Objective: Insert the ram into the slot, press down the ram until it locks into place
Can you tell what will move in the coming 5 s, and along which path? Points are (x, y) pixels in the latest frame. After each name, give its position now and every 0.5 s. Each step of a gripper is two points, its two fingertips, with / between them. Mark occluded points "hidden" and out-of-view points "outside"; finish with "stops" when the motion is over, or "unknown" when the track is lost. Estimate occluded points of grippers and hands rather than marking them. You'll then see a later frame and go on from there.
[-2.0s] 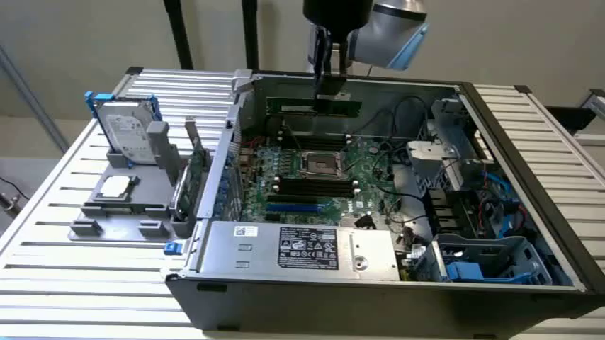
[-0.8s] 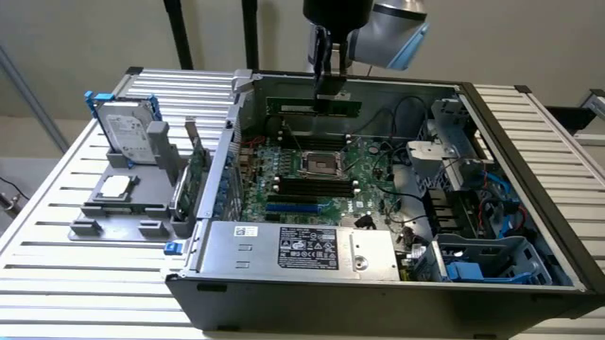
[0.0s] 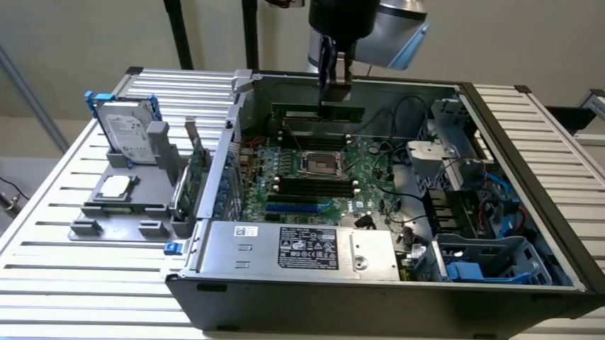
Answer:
green RAM stick: (318, 113) (324, 119) (326, 124) (327, 128) (326, 134) (326, 139) (325, 145) (324, 150) (323, 156) (323, 160) (322, 164)
gripper: (317, 100)/(318, 101) (322, 104)/(322, 106) (322, 109)/(322, 110) (321, 113)/(322, 115) (321, 118)/(321, 119) (320, 123)/(321, 125) (320, 129)/(321, 130) (320, 134)/(320, 135) (319, 138)/(320, 140) (318, 142)/(319, 144) (318, 146)/(318, 147)

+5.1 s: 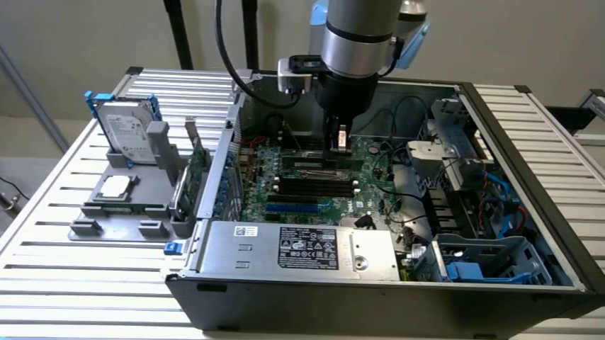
green RAM stick: (322, 165) (322, 169) (321, 173) (320, 177) (319, 179) (319, 181) stops
gripper: (317, 146)/(318, 148) (317, 150)/(317, 151) (316, 153)/(317, 155) (315, 157)/(316, 158) (315, 160)/(315, 161) (313, 162)/(314, 163) stops

